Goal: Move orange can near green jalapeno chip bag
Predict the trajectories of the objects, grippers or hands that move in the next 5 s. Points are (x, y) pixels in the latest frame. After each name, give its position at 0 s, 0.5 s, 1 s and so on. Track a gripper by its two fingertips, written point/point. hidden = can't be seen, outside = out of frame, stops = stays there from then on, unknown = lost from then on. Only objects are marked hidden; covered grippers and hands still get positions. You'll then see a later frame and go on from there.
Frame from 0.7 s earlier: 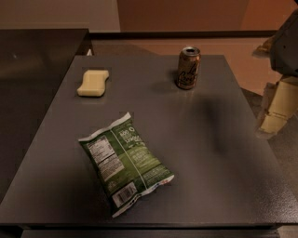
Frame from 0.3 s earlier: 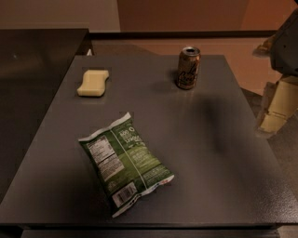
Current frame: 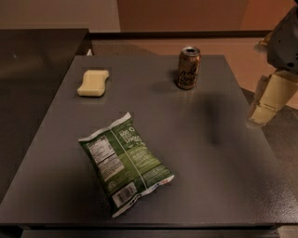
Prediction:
orange soda can: (189, 68) (189, 68) (189, 68) (189, 68) (189, 68) (189, 68) (189, 68) (187, 69) (179, 73) (173, 77) (172, 88)
robot gripper: (253, 125)/(257, 48) (234, 107)/(253, 42) (216, 95)/(239, 45) (199, 85)/(219, 54) (186, 78)/(202, 57) (178, 73)/(189, 56) (178, 69)/(186, 57) (178, 67)/(184, 58) (171, 70)/(177, 60) (165, 75)/(171, 64) (164, 86)/(170, 74)

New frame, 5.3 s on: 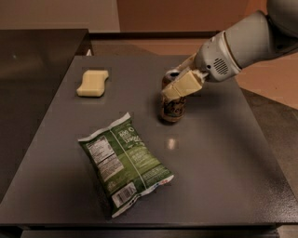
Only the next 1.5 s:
orange soda can: (174, 96) (173, 106) (169, 115) (167, 118)
robot gripper: (165, 95)/(171, 82) (163, 105)/(170, 91) (159, 114)/(166, 99) (155, 117)/(163, 103)

